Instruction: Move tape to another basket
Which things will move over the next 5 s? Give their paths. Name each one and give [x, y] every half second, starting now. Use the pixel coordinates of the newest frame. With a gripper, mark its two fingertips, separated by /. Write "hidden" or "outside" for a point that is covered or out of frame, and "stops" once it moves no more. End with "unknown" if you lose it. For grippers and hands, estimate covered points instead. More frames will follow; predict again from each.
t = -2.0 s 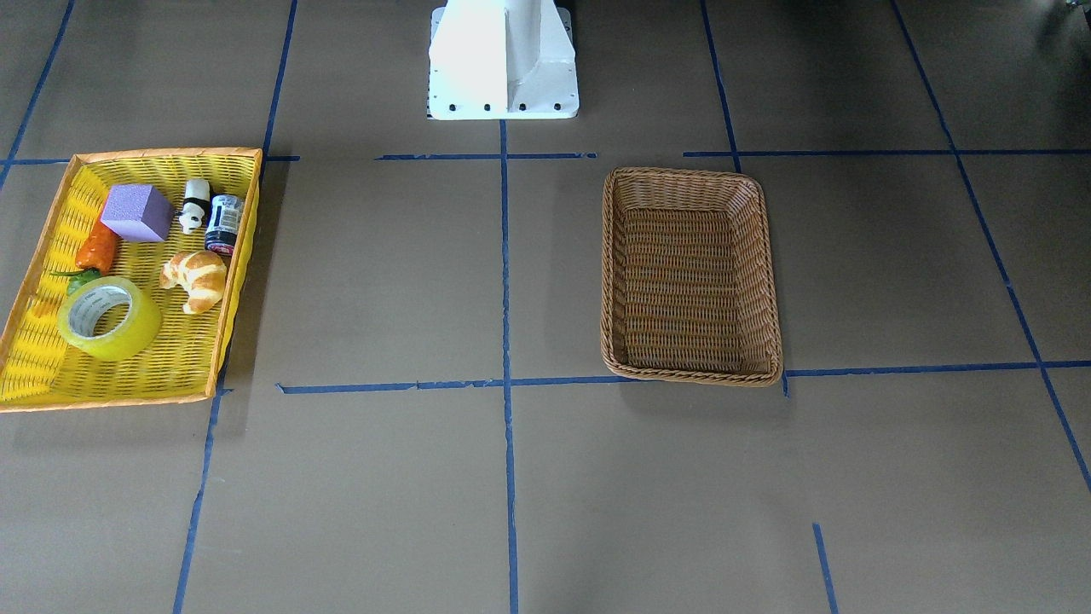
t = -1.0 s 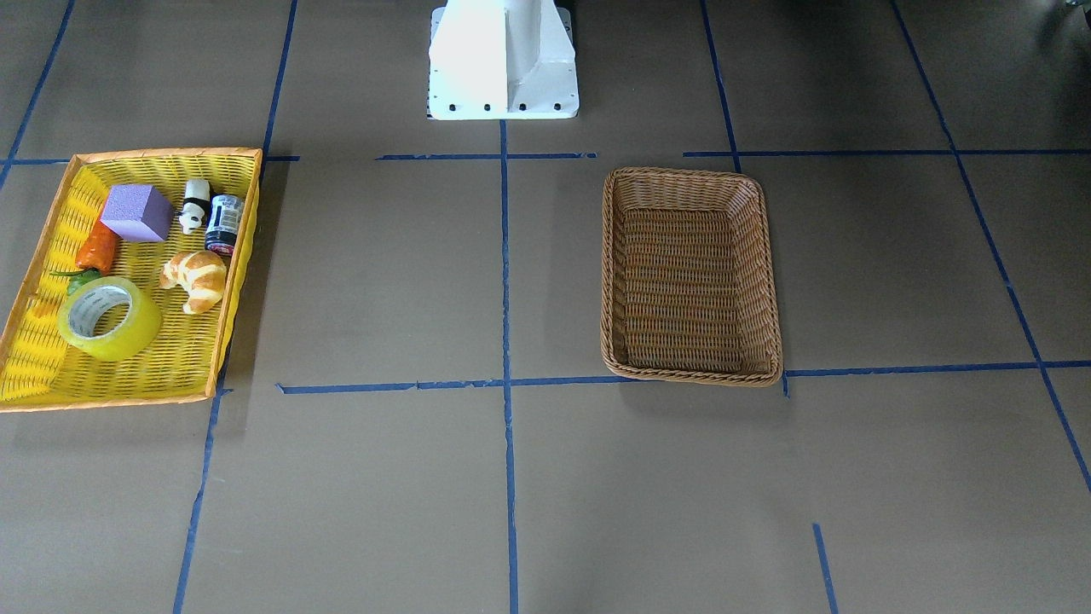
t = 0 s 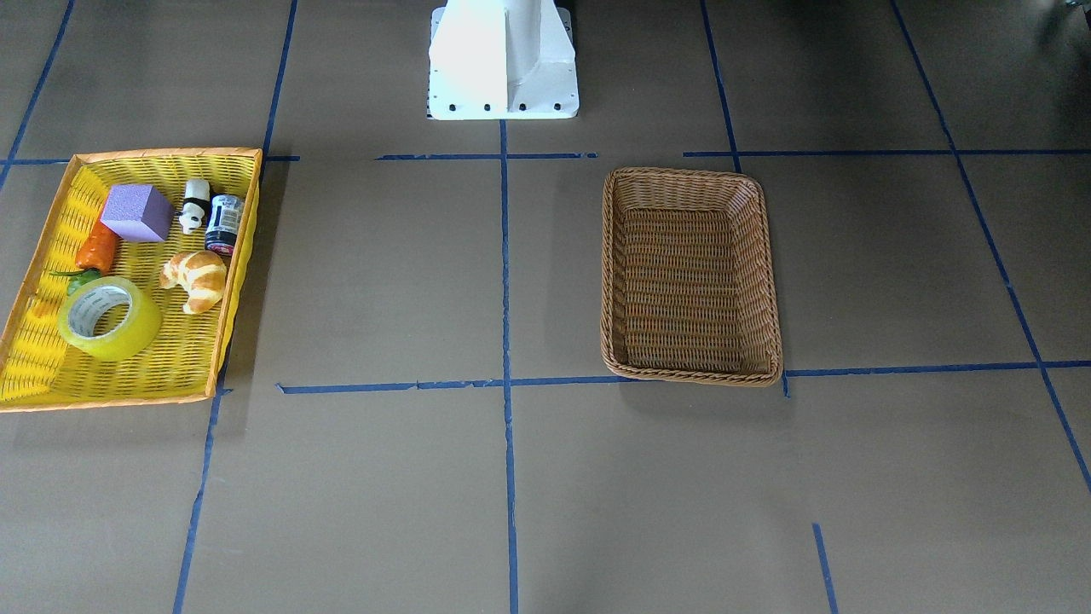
yellow tape roll: [109, 319] [109, 319] [109, 319] [109, 319] [111, 316] [113, 313] [123, 297] [162, 252] [252, 189] [342, 125] [392, 80]
robot's left gripper: outside outside outside outside outside outside outside outside [1034, 212]/[998, 200] [920, 203]/[882, 178] [792, 177]/[753, 139]
robot's right gripper: outside [3, 276]/outside [82, 303]/[14, 320] [93, 308]/[33, 323] [96, 313]/[44, 325] [82, 320]/[69, 323] [85, 307]/[71, 312] [132, 249]/[120, 252] [243, 193]/[234, 195] [342, 133]/[336, 138] [383, 99]/[378, 105]

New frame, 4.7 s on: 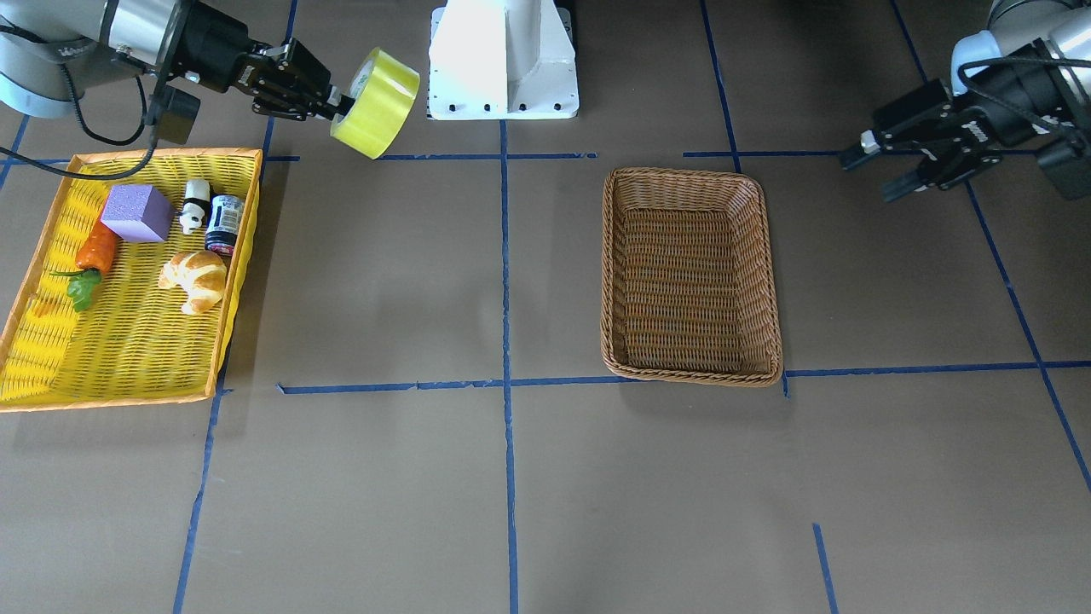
yellow tape roll: [375, 102] [402, 68] [428, 34] [436, 23] [445, 13] [456, 7] [467, 3] [469, 3] [480, 4] [493, 5] [544, 65]
robot's left gripper: [881, 197]/[842, 169] [731, 154]/[696, 110] [614, 71]/[601, 8] [532, 3]/outside outside outside outside outside outside outside [550, 14]/[550, 14]
robot's right gripper: [361, 116]/[355, 121] [397, 88]/[392, 95] [424, 39]/[421, 48] [443, 20]/[442, 29] [451, 3]/[450, 13] outside/[461, 1] outside outside outside/[458, 11] outside/[442, 23] [383, 34]/[382, 76]

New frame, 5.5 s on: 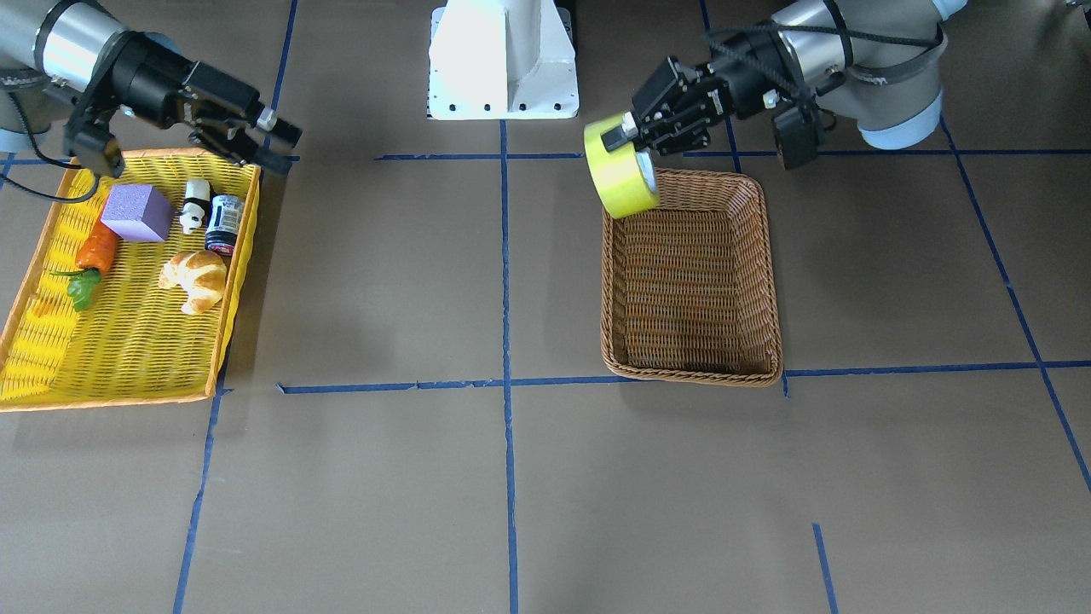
yellow tape roll: [620, 165] [645, 193] [670, 220] [694, 247] [695, 255] [693, 261] stops
robot's left gripper: [606, 154]/[606, 154] [645, 213]/[645, 213] [666, 224]/[666, 224] [667, 250]/[666, 250] [666, 271]/[666, 271] [663, 275]/[663, 275] [671, 272]/[655, 275] [740, 244]/[678, 249] [932, 207]/[853, 201] outside outside
robot's right gripper: [300, 145]/[290, 173] [227, 208]/[199, 227] [175, 247]/[126, 262] [142, 254]/[78, 268] [98, 239]/[18, 255] [99, 239]/[19, 255] [104, 239]/[24, 256] [80, 239]/outside outside outside outside

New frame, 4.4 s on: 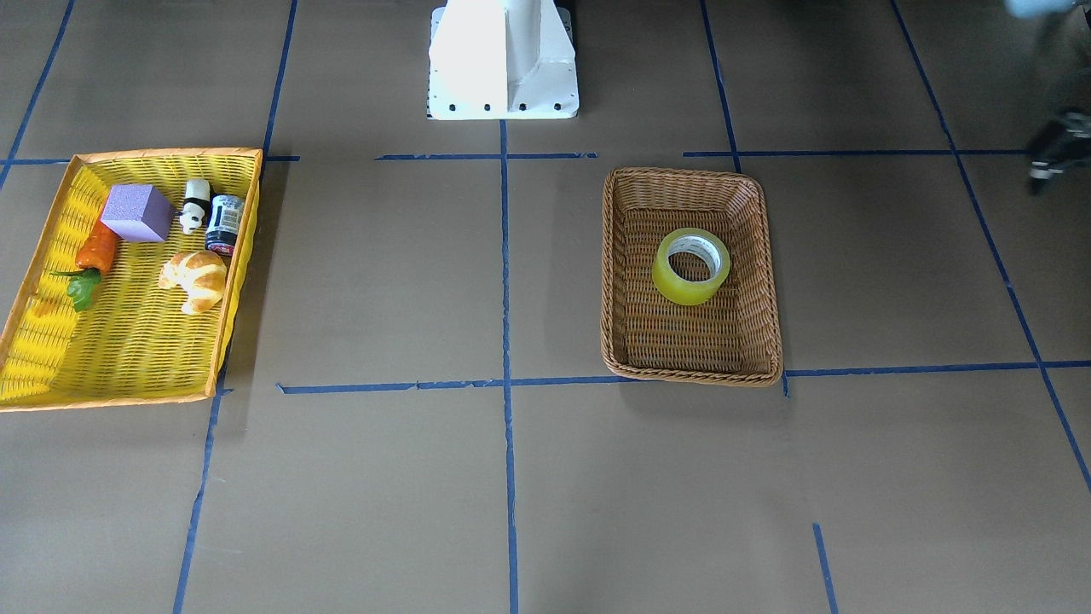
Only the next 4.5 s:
robot's left gripper: outside/[1065, 195] outside outside outside outside outside stops

